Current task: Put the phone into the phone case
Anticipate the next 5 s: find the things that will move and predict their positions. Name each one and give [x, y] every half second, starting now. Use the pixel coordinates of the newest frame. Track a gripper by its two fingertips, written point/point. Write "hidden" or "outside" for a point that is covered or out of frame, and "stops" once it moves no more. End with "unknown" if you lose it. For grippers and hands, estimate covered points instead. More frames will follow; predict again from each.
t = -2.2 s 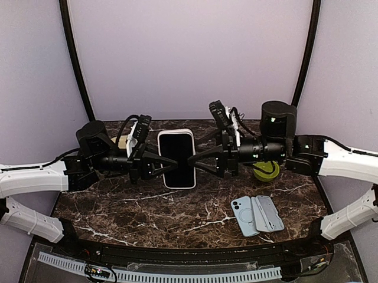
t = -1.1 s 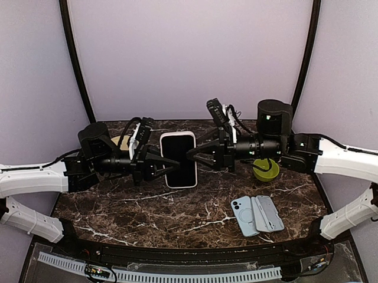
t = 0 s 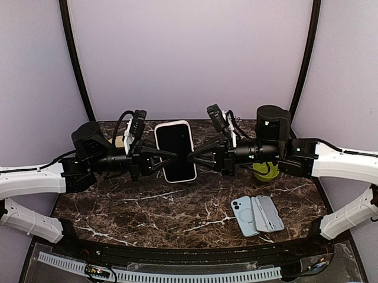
phone in pale pink case: [175, 152] [185, 152] [206, 154] [212, 164] [211, 168] [212, 170] [213, 170] [213, 170] [213, 170] [213, 170] hidden
grey-blue phone case: [269, 213] [269, 213] [269, 213] [269, 213] [269, 213] [269, 213] [269, 213] [269, 213] [265, 209] [241, 205] [205, 211]
left gripper: [177, 156]/[177, 159] [168, 143]/[178, 160] [168, 153]/[172, 160] [166, 156]/[166, 158] [165, 154]/[165, 157] stops
right gripper: [188, 156]/[188, 159] [196, 155]/[196, 158] [214, 153]/[214, 156] [218, 160]/[218, 163] [218, 164]/[218, 167] [217, 159]/[218, 167] [233, 170]/[237, 178] [255, 196]/[260, 199] [257, 198]/[262, 199] [234, 193]/[238, 193] [194, 201]/[198, 202]

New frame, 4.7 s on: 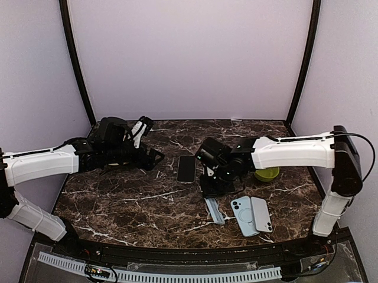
grey-blue phone case: [214, 209] [198, 212] [198, 212] [188, 216] [179, 220] [171, 223] [171, 223] [171, 223] [173, 221] [179, 225] [181, 225]
left gripper: [164, 154]/[164, 157] [163, 154]/[162, 156] [163, 154]/[162, 156] [162, 153]/[161, 155] [161, 152]/[160, 155] [160, 155]/[159, 157] [161, 177]/[159, 179] [159, 203]/[157, 204] [160, 218]/[158, 218] [167, 222]/[165, 223] [170, 216]/[168, 218]
right gripper: [206, 196]/[209, 198] [184, 205]/[188, 206] [196, 201]/[202, 203] [187, 208]/[196, 210] [176, 216]/[190, 217] [170, 223]/[186, 224] [183, 230]/[195, 233] [189, 235]/[201, 241] [193, 222]/[202, 228] [191, 207]/[198, 213] [207, 187]/[214, 193]

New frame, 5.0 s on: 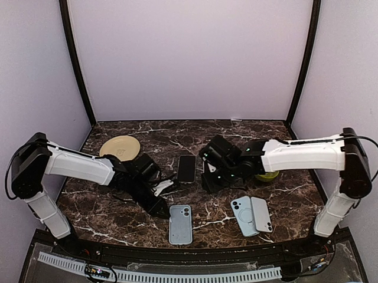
silver phone: [261, 215] [261, 215] [262, 215] [256, 196] [234, 164] [194, 136] [190, 136] [184, 138] [181, 153] [182, 179] [183, 176]
left gripper: [169, 216]/[168, 218] [174, 206]/[172, 208] [174, 206]/[172, 208] [175, 190]/[174, 192] [178, 164]/[179, 169] [182, 145]/[187, 153] [182, 144]/[186, 151] [177, 147]/[178, 151] [173, 157]/[172, 160] [170, 173]/[168, 176] [171, 169]/[169, 172]
right gripper: [204, 186]/[210, 193] [250, 204]/[270, 204] [252, 209]/[272, 210] [247, 193]/[266, 194] [224, 161]/[242, 165] [183, 134]/[199, 139] [181, 133]/[197, 140] [187, 132]/[203, 146] [187, 145]/[205, 157] [182, 171]/[202, 173] [175, 182]/[197, 181]

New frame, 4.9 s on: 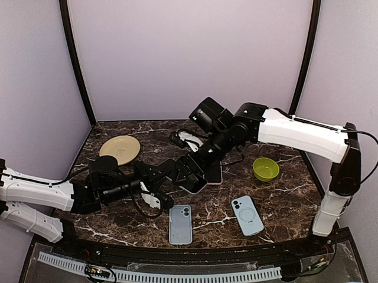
grey-blue phone case: [181, 225] [181, 225] [181, 225] [181, 225] [182, 224] [184, 224] [185, 219] [187, 213] [188, 210] stops
silver phone: [183, 176] [183, 176] [189, 179] [219, 183] [227, 182] [236, 180] [239, 171] [241, 162] [236, 155] [223, 151] [206, 159]
left gripper: [171, 169]/[169, 172] [171, 168]/[169, 172] [173, 159]/[178, 185] [180, 162]/[180, 189] [180, 183]/[179, 198] [180, 205]/[177, 207] [183, 203]/[180, 204] [186, 199]/[183, 200] [183, 178]/[177, 185] [176, 153]/[167, 167] [168, 149]/[158, 163]
right gripper: [175, 181]/[197, 180] [174, 185]/[194, 183] [181, 186]/[199, 184] [211, 191]/[228, 185] [220, 190]/[238, 185] [229, 189]/[247, 186] [232, 180]/[249, 178] [233, 170]/[250, 170] [228, 163]/[245, 163] [216, 161]/[233, 160] [199, 170]/[216, 168]

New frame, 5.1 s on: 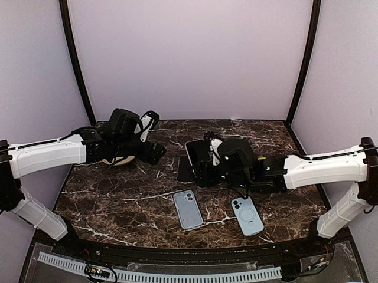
grey-blue phone case: [188, 210] [188, 210] hidden [188, 210] [188, 210] hidden hidden [196, 209] [196, 209] [196, 209] [199, 209]
silver phone: [201, 163] [191, 188] [182, 207] [185, 204] [187, 205] [189, 206] [191, 207] [193, 207] [193, 207] [193, 207] [198, 208]
left gripper: [165, 150]/[155, 165] [166, 152]/[156, 166] [167, 153]/[156, 167] [167, 153]/[156, 167] [167, 153]/[156, 167] [167, 153]/[156, 167] [167, 153]/[156, 167] [167, 155]/[156, 169] [178, 181]/[163, 191] [180, 194]/[168, 204] [188, 202]/[175, 211]
right gripper: [194, 174]/[210, 172] [183, 198]/[200, 194] [174, 217]/[191, 212] [175, 215]/[194, 209] [176, 215]/[196, 210] [176, 216]/[197, 210] [177, 216]/[201, 210] [182, 211]/[203, 208] [209, 194]/[213, 196] [204, 201]/[208, 203] [205, 201]/[209, 203]

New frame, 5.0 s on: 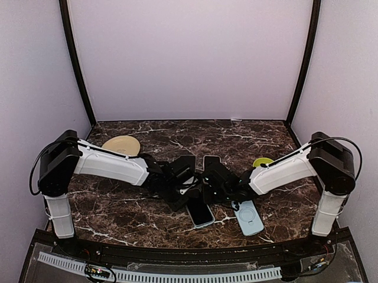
left gripper: [188, 202]/[175, 211] [188, 205]/[174, 213] [172, 191]/[161, 203] [173, 192]/[162, 204] [174, 192]/[163, 204] [175, 191]/[163, 204] [175, 191]/[163, 203] [175, 191]/[163, 203] [176, 194]/[164, 205] [179, 198]/[173, 205] [184, 196]/[183, 201]
right gripper: [205, 201]/[209, 203] [210, 196]/[214, 198] [197, 228]/[200, 230] [196, 232]/[200, 233] [197, 233]/[202, 234] [199, 230]/[206, 229] [200, 226]/[207, 224] [200, 222]/[206, 220] [201, 220]/[207, 218] [202, 222]/[209, 219] [201, 223]/[210, 221]

